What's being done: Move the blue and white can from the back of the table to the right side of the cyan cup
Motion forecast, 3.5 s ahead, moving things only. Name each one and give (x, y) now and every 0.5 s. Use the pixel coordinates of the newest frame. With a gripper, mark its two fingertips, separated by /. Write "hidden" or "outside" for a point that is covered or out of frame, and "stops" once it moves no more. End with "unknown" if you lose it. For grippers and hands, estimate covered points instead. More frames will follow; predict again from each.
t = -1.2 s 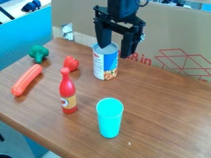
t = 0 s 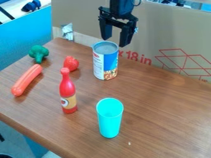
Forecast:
blue and white can: (105, 61) (105, 61) (105, 61) (106, 61) (120, 65) (153, 77) (175, 91) (179, 94)
black robot gripper: (106, 40)/(121, 47) (107, 46)/(122, 53) (104, 50)/(119, 58) (103, 53)/(119, 60) (116, 57)/(135, 65) (150, 69)/(172, 79) (172, 84)/(197, 95) (172, 87)/(199, 97)

